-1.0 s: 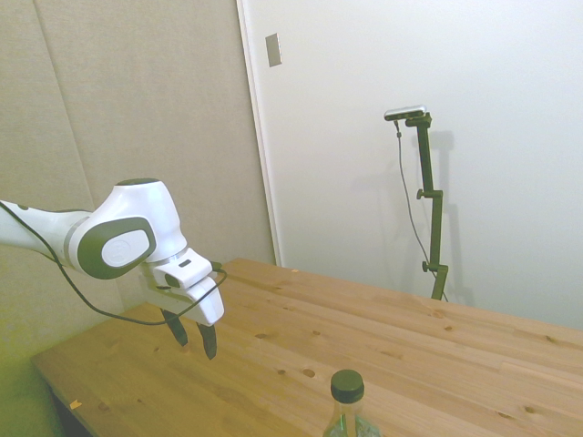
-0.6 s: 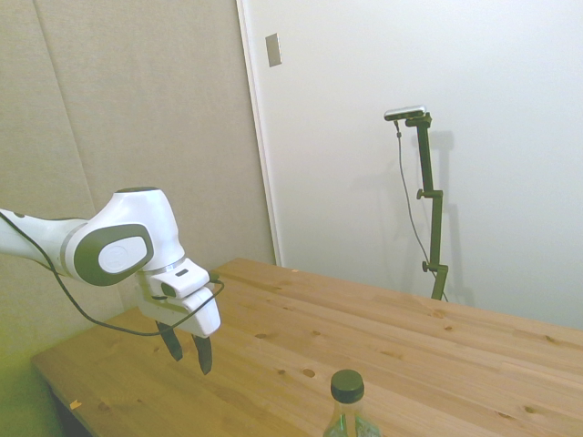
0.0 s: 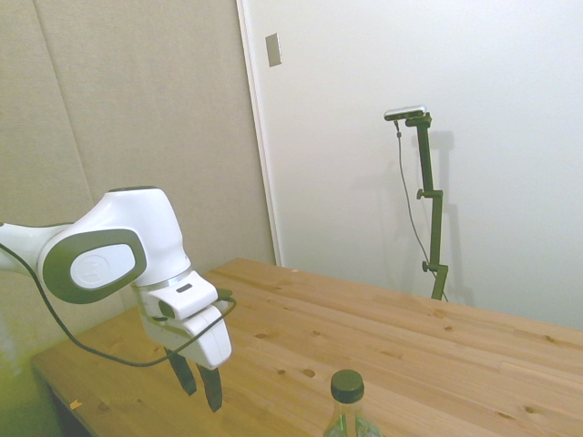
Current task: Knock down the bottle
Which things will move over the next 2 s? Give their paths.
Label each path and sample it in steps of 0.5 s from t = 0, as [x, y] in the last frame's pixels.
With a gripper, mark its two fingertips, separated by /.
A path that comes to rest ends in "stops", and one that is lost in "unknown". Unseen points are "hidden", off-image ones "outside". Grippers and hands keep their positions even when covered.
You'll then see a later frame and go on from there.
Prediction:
clear bottle with green cap: [351, 419] [351, 419] [351, 419] [351, 419] [367, 411]
gripper: [217, 400]/[191, 384] outside/[216, 435] outside [330, 435]/[330, 435] [365, 382]/[365, 382]

